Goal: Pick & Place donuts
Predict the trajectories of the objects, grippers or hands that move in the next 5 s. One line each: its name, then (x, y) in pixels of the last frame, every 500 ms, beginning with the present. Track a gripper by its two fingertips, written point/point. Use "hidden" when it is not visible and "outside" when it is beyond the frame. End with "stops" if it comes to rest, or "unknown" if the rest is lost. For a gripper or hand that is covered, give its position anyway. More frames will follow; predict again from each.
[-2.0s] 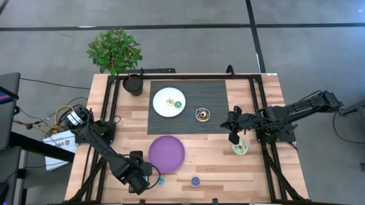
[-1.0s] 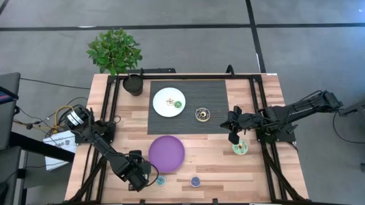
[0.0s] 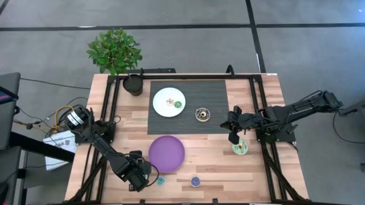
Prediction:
robot's left gripper: (141, 169)/(141, 176) (140, 171)/(140, 176) (141, 164)/(142, 169) (158, 141)/(160, 146) (167, 137)/(168, 141) (166, 141)/(168, 145) (165, 141)/(166, 146) (163, 139)/(165, 146) (163, 138)/(166, 146) (165, 137)/(167, 145) (155, 134)/(158, 141)
robot's right gripper: (220, 126)/(220, 126) (220, 126)/(220, 126) (220, 126)/(220, 126) (220, 126)/(220, 126) (220, 126)/(220, 126) (221, 126)/(221, 126) (221, 126)/(221, 126) (221, 126)/(221, 126) (220, 126)/(220, 126) (219, 126)/(219, 126) (211, 120)/(211, 120)

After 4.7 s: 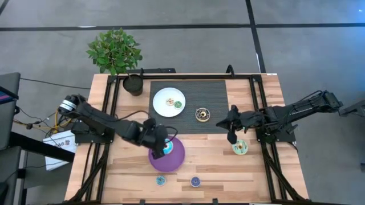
chocolate sprinkled donut: (202, 114) (202, 114) (202, 114) (202, 114) (202, 114) (202, 114) (202, 114) (202, 114) (203, 114) (200, 119) (188, 129)
robot's left gripper: (162, 134)/(165, 142) (151, 135)/(152, 142) (141, 133)/(141, 137) (136, 131)/(135, 135) (138, 131)/(137, 135) (139, 128)/(139, 132) stops
robot's right gripper: (216, 125)/(216, 125) (205, 120)/(205, 120) (197, 113)/(197, 113) (217, 107)/(217, 107) (218, 107)/(221, 106) (202, 110)/(209, 104) (204, 115)/(209, 109) (201, 115)/(206, 110) (203, 114)/(205, 112) (202, 115)/(204, 113) (187, 130)/(188, 128)

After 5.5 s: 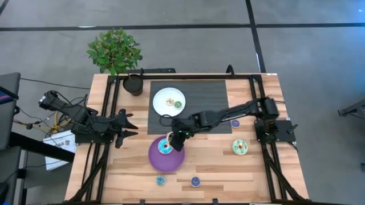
chocolate sprinkled donut: (174, 138) (165, 143) (174, 149) (175, 150) (174, 153) (176, 156) (176, 157) stops
robot's right gripper: (175, 138)/(176, 136) (166, 142)/(167, 138) (175, 149)/(176, 146) (174, 149)/(176, 146) (174, 153)/(177, 150) (176, 155)/(178, 153) (175, 157)/(179, 152) (177, 157)/(183, 150) (180, 159)/(186, 152) (180, 151)/(186, 143) (184, 154)/(189, 145)

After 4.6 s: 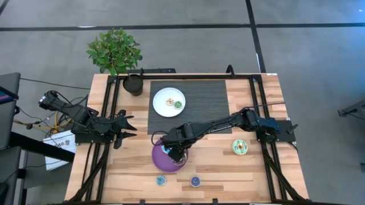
robot's left gripper: (137, 130)/(137, 135) (138, 132)/(137, 137) (148, 137)/(148, 141) (157, 140)/(157, 145) (155, 168)/(155, 173) (158, 171)/(158, 176) (158, 170)/(158, 179) (157, 168)/(159, 181) (158, 171)/(161, 184) (159, 175)/(160, 189) (161, 173)/(161, 187)
robot's right gripper: (180, 150)/(186, 142) (189, 154)/(194, 145) (211, 145)/(216, 136) (226, 142)/(229, 134) (228, 135)/(231, 127) (227, 133)/(230, 126) stops

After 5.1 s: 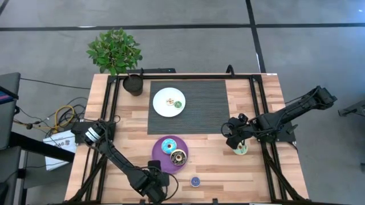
robot's left gripper: (161, 174)/(161, 187) (161, 175)/(161, 186) (162, 177)/(162, 186) (152, 160)/(151, 169) (158, 127)/(154, 134) (165, 101)/(163, 109) (169, 86)/(168, 94) (172, 91)/(172, 98) (175, 92)/(176, 99) stops
robot's right gripper: (225, 135)/(228, 127) (225, 135)/(228, 127) (225, 135)/(228, 127) (224, 135)/(228, 127) (221, 135)/(224, 128) (219, 129)/(223, 123) (217, 120)/(223, 116) (216, 116)/(222, 112) stops

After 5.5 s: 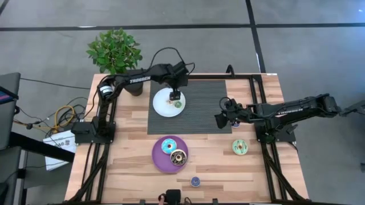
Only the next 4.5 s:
robot's left gripper: (178, 83)/(178, 93) (182, 90)/(183, 99) (172, 97)/(176, 106) (159, 108)/(163, 117) (151, 111)/(154, 123) (153, 121)/(155, 132) stops
robot's right gripper: (215, 116)/(221, 112) (215, 114)/(221, 111) (215, 114)/(221, 111) (213, 112)/(219, 109) (212, 105)/(218, 101) (229, 116)/(237, 112) (229, 118)/(237, 116) (229, 121)/(236, 118) (230, 123)/(237, 119) (231, 124)/(238, 120)

